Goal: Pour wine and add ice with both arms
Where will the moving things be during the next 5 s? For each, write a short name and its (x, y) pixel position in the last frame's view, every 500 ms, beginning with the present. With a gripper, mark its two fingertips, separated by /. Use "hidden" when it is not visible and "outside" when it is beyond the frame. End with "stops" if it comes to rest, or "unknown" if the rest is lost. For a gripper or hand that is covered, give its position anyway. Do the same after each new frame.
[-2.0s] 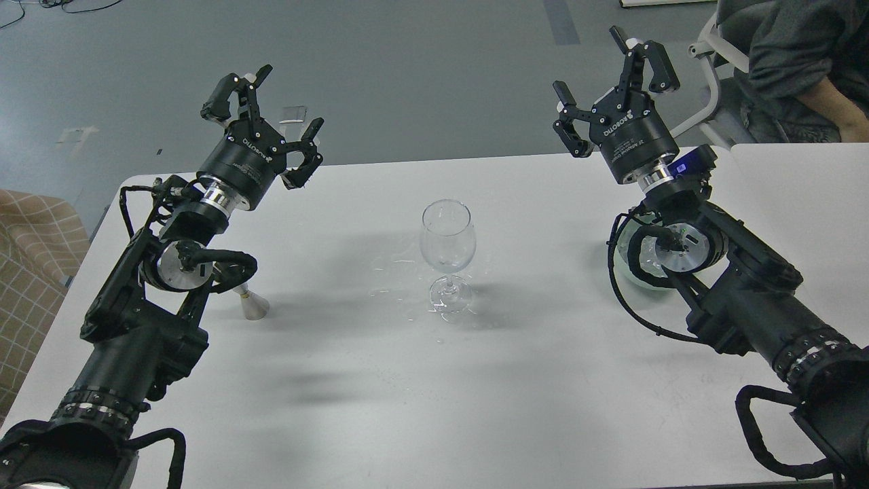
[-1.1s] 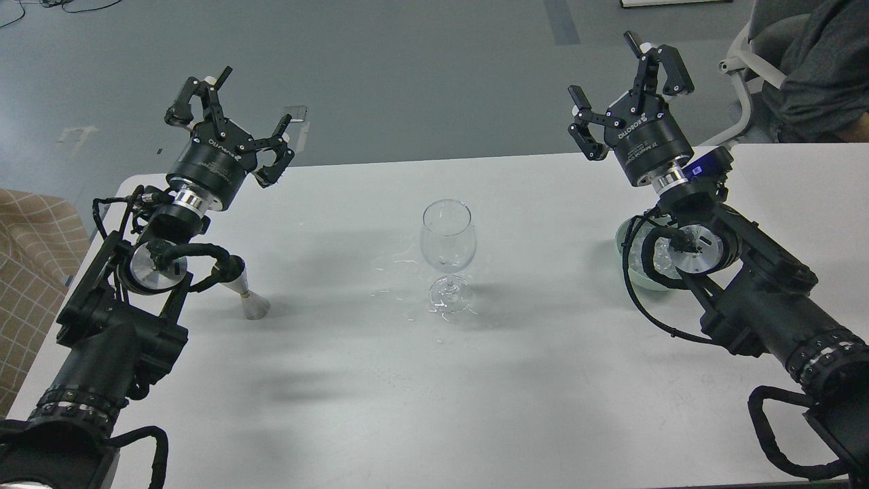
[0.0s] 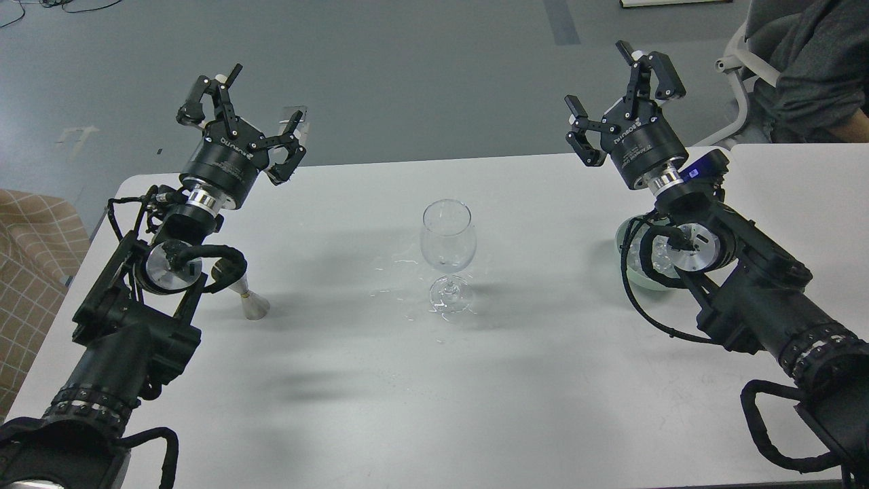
robot's left gripper: (238, 69)/(294, 111) (249, 66)/(304, 110) (249, 62)/(304, 106) (247, 49)/(302, 98) (220, 65)/(276, 116) (127, 169)/(197, 209) (159, 283)/(222, 311) (194, 304)/(251, 326) (211, 285)/(265, 304) (216, 272)/(269, 291) (246, 264)/(280, 277)
robot's right gripper: (618, 48)/(571, 98) (613, 49)/(566, 98) (613, 49)/(566, 98) (612, 47)/(566, 96) (613, 49)/(566, 98) (612, 54)/(566, 103) (612, 54)/(565, 103) (614, 56)/(568, 105) (617, 58)/(571, 106) (608, 60)/(565, 109) (609, 65)/(566, 113)

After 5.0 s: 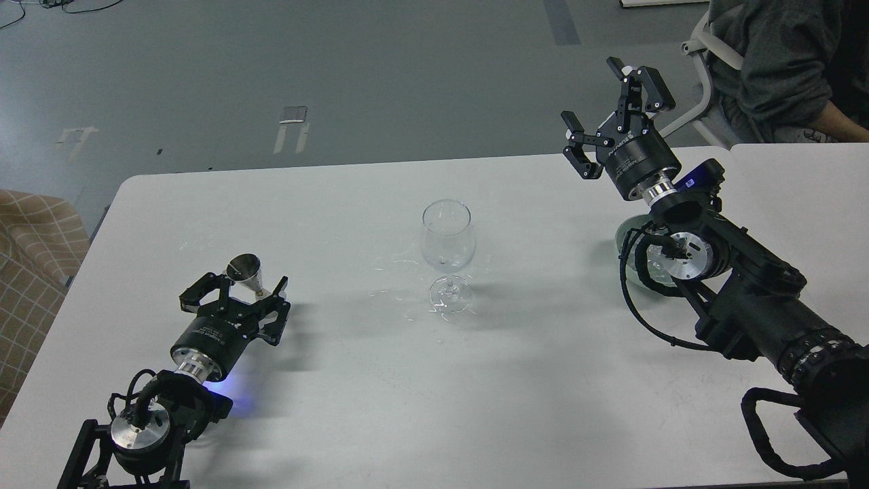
steel jigger: (254, 285) (265, 283) (283, 266) (304, 246) (346, 222) (379, 202) (391, 184) (391, 185) (395, 186) stops
robot's left gripper: (246, 264)/(280, 277) (264, 266)/(278, 271) (273, 262)/(273, 262) (294, 232)/(294, 232) (364, 204)/(364, 204) (389, 191)/(389, 191) (404, 176)/(404, 176) stops

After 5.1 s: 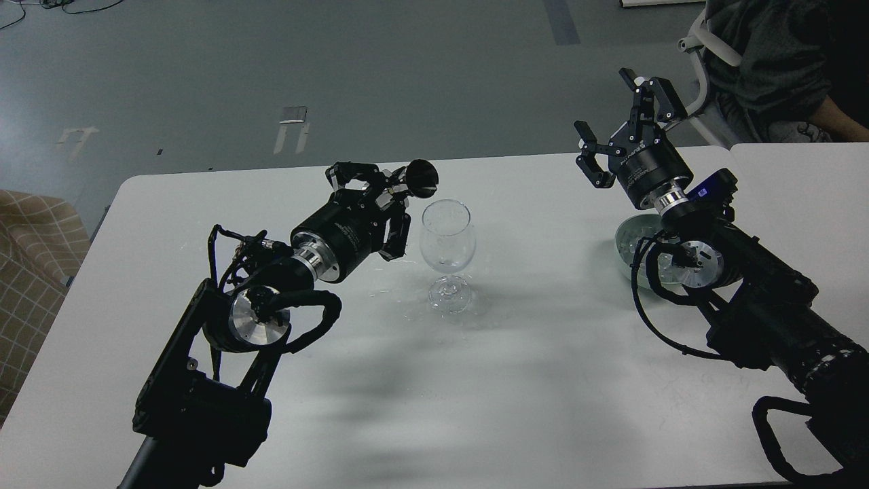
steel jigger: (398, 190) (400, 191) (402, 191) (401, 194) (403, 204) (394, 194) (394, 182) (394, 169) (393, 157) (373, 146) (278, 133)
robot's left gripper: (406, 176)/(406, 176) (406, 178)/(406, 178) (401, 174)/(401, 174) (401, 180)/(401, 180) (403, 188)/(403, 188) (395, 181)/(395, 181) (398, 166)/(398, 166) (388, 152)/(388, 152) (401, 137)/(401, 137) (385, 138)/(385, 138) (276, 131)/(276, 131)

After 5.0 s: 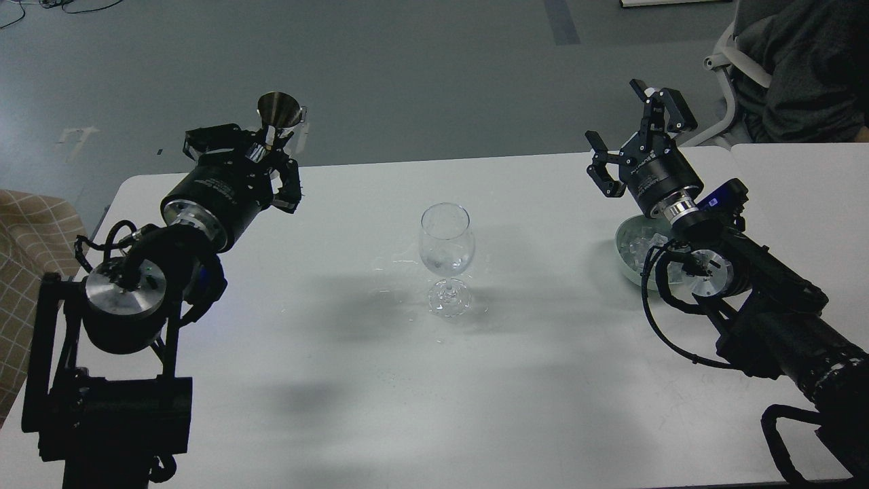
steel jigger: (276, 133) (250, 209) (246, 268) (252, 275) (254, 282) stops
robot's left gripper: (274, 133)/(274, 133) (248, 237)/(248, 237) (246, 259)/(256, 262) (245, 264)/(264, 270) (242, 263)/(270, 273) (228, 262)/(281, 282) (231, 275)/(284, 296) (191, 289)/(248, 309) (39, 212)/(109, 247) (54, 38)/(123, 94) (100, 3)/(160, 65)
robot's right gripper: (632, 86)/(590, 133) (629, 87)/(587, 133) (632, 87)/(590, 134) (632, 88)/(590, 134) (632, 88)/(590, 135) (632, 91)/(591, 137) (631, 91)/(590, 138) (648, 83)/(605, 130) (707, 65)/(671, 119) (676, 108)/(691, 136) (652, 216)/(694, 204)

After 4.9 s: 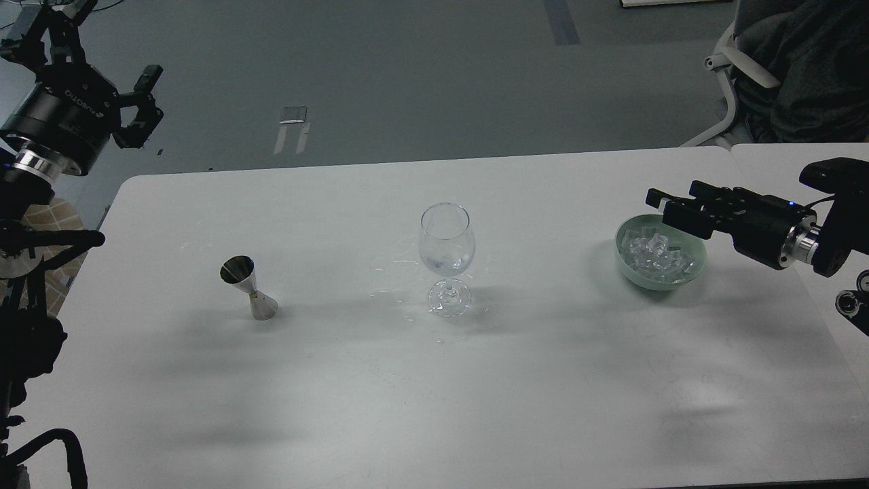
clear ice cube: (645, 244) (645, 244) (645, 244) (645, 244) (645, 244) (673, 208) (690, 63) (535, 77) (459, 171) (438, 209) (436, 227)
robot's left gripper: (94, 1)/(155, 64) (112, 7)/(172, 68) (117, 9)/(176, 70) (119, 13)/(178, 74) (119, 13)/(177, 74) (117, 13)/(176, 73) (117, 9)/(176, 70) (118, 9)/(176, 70) (130, 15)/(185, 76) stops
robot's right gripper: (649, 204)/(689, 195) (664, 245)/(701, 232) (651, 247)/(676, 239) (641, 244)/(665, 237) (643, 245)/(653, 243) (666, 216)/(666, 216) (713, 52)/(713, 52) (516, 55)/(516, 55) (458, 179)/(459, 179) (438, 210)/(439, 209) (431, 222)/(442, 203)

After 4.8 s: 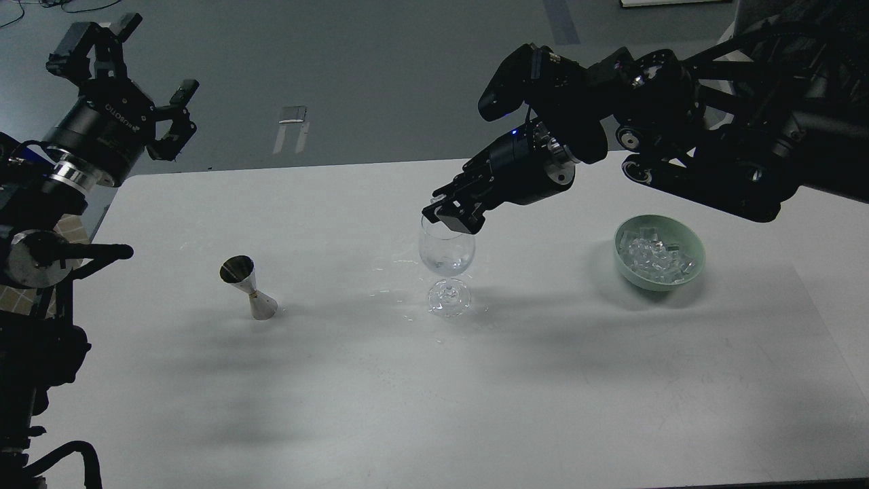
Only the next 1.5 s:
clear ice cube: (433, 219) (444, 247) (448, 259) (447, 259)
robot's left gripper: (134, 17)/(189, 78) (134, 16)/(188, 77) (128, 12)/(183, 74) (157, 28)/(204, 86)
robot's right gripper: (432, 218)/(439, 207) (430, 226)/(446, 199) (414, 97)/(457, 74) outside

